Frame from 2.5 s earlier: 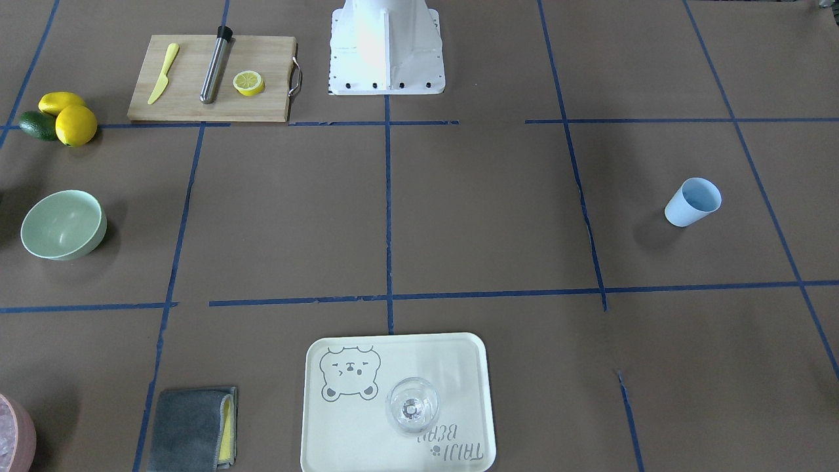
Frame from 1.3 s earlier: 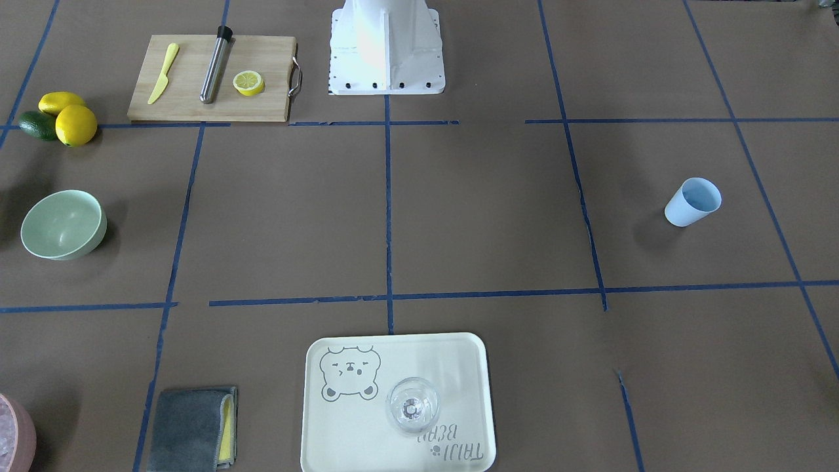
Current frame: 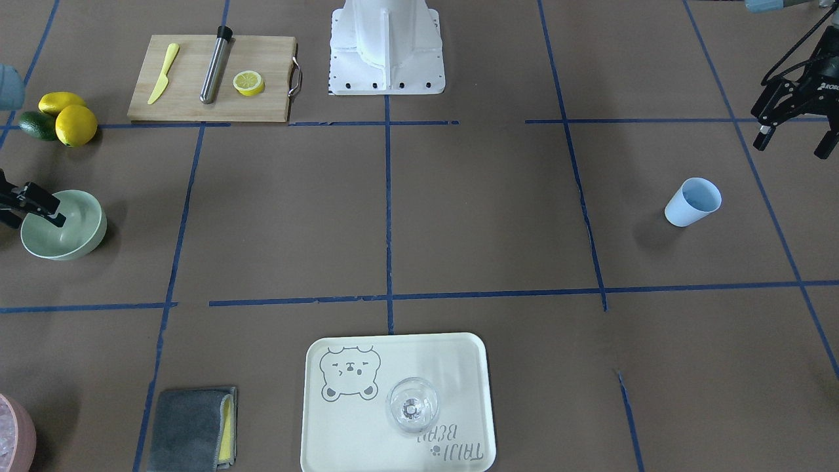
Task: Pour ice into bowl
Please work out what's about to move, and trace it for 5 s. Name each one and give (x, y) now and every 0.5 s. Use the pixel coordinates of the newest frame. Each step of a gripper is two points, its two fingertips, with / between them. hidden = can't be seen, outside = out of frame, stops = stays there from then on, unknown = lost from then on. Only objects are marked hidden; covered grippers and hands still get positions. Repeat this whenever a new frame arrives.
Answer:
light green bowl: (63, 224) (70, 224) (91, 216) (156, 205) (268, 192) (381, 179) (436, 180) (461, 189) (463, 190) (466, 192) (468, 196)
robot's left gripper: (817, 156)/(760, 149) (815, 156)/(759, 148) (801, 158)/(745, 151) (746, 149)/(699, 144) (733, 148)/(690, 145) (715, 170)/(675, 170) (721, 190)/(679, 194) (702, 207)/(661, 210) (710, 211)/(668, 216) (705, 220)/(673, 223) (710, 218)/(673, 219)
robot's right gripper: (64, 223)/(23, 224) (58, 229)/(47, 229) (67, 224)/(64, 224) (127, 219)/(124, 220) (273, 207)/(271, 207) (369, 180)/(366, 180) (421, 182)/(419, 181) (431, 188)/(428, 188) (430, 192)/(428, 192) (431, 191)/(428, 191) (445, 198)/(442, 197)

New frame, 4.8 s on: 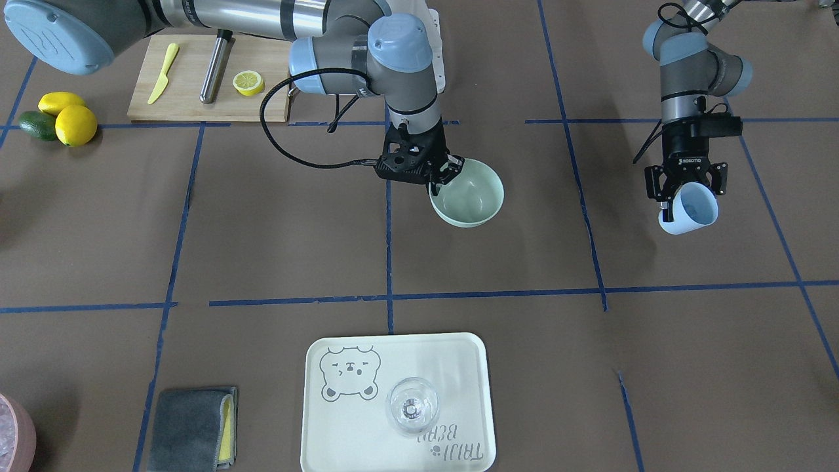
light green bowl: (467, 193) (470, 199) (474, 206) stops
light blue cup: (688, 208) (685, 202) (681, 196) (656, 191) (606, 188) (575, 176) (562, 176) (558, 174) (556, 172) (553, 170) (550, 167)
clear ice cubes: hidden hidden hidden (655, 196) (605, 189) (571, 176) hidden hidden hidden (472, 216) (473, 217)
robot's left gripper: (704, 220)/(670, 222) (709, 213)/(671, 213) (700, 209)/(659, 207) (680, 207)/(638, 209) (619, 197)/(580, 203) (593, 184)/(561, 194) (576, 179)/(554, 194) (563, 180)/(552, 196) (559, 173)/(560, 190) stops
robot's right gripper: (436, 192)/(433, 192) (450, 203)/(447, 202) (466, 200)/(431, 195) (401, 179)/(357, 174) (346, 174)/(301, 171) (334, 173)/(289, 171) stops

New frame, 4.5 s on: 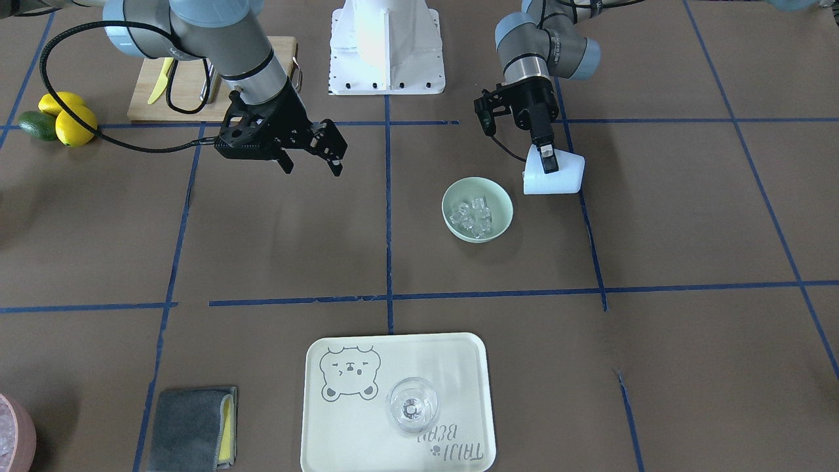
light blue cup: (553, 170) (550, 167) (547, 163) (550, 163) (580, 159) (624, 154) (657, 156) (689, 159) (705, 169) (697, 187) (691, 202)
robot's left gripper: (554, 173)/(557, 190) (552, 172)/(555, 189) (548, 165)/(547, 183) (545, 171)/(541, 185) (576, 165)/(569, 176) (637, 164)/(612, 170) (689, 167)/(651, 169) (725, 172)/(684, 174) (724, 179)/(687, 181) (713, 198)/(680, 201) (706, 213)/(675, 217)
robot's right gripper: (338, 173)/(293, 171) (338, 173)/(293, 171) (338, 173)/(294, 171) (340, 171)/(296, 169) (342, 170)/(297, 168) (343, 168)/(299, 166) (346, 167)/(302, 165) (353, 164)/(309, 162) (358, 164)/(314, 162) (381, 169)/(337, 167) (404, 176)/(360, 173)

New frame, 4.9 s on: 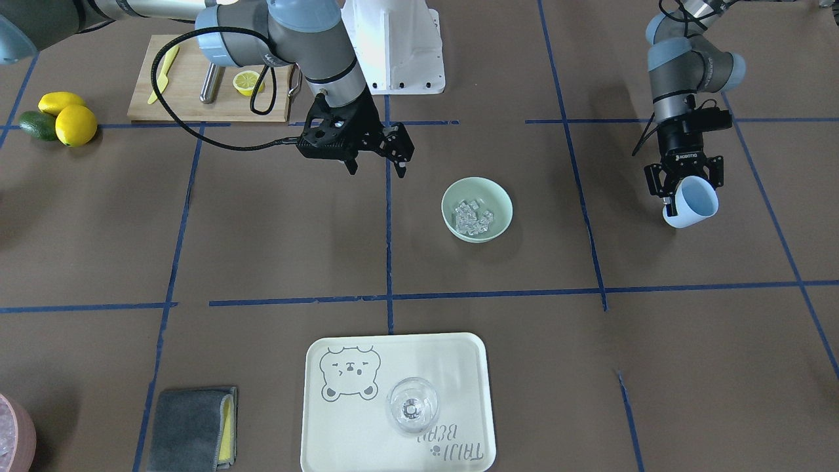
light green bowl: (476, 210) (476, 210) (476, 210) (476, 210) (476, 210) (476, 210) (476, 209) (474, 202) (462, 194) (383, 180) (262, 181)
clear ice cubes: (473, 218) (473, 218) (473, 218) (473, 218) (473, 218) (473, 218) (473, 217) (472, 209) (461, 200) (388, 186) (273, 187)
robot's left gripper: (706, 212)/(675, 216) (707, 214)/(675, 218) (712, 209)/(669, 215) (717, 201)/(672, 205) (749, 191)/(699, 197) (782, 188)/(725, 195) (805, 195)/(743, 200) (838, 202)/(770, 208) outside/(792, 208) outside/(803, 193) outside
robot's right gripper: (401, 175)/(356, 172) (413, 180)/(368, 176) (416, 179)/(371, 176) (420, 182)/(375, 178) (444, 199)/(399, 195) (461, 207)/(417, 202) (459, 209)/(424, 205) (446, 206)/(444, 206) (432, 195)/(430, 195) (350, 184)/(348, 184) (229, 187)/(226, 187)

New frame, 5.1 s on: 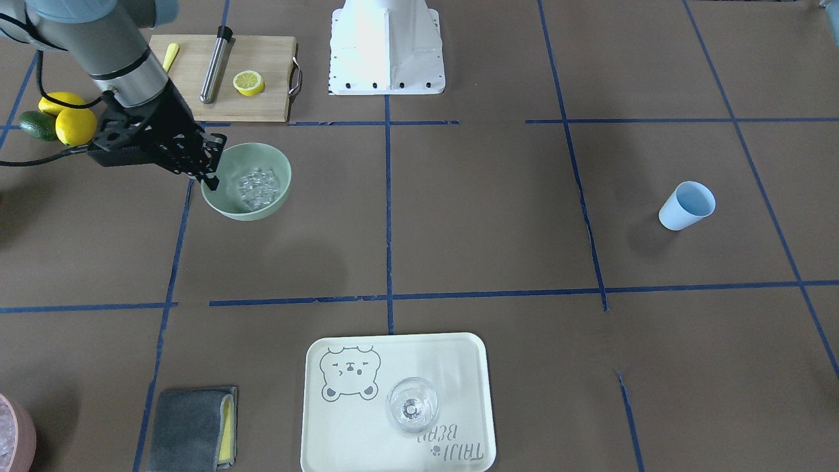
light green bowl: (246, 181) (192, 190) (137, 199) (82, 208) stops
clear ice cubes: (258, 187) (204, 196) (151, 204) (97, 212) stops
robot's right gripper: (214, 188)/(212, 188) (110, 201)/(107, 201) (58, 207)/(56, 208) (40, 210)/(15, 211) outside outside outside outside outside stops

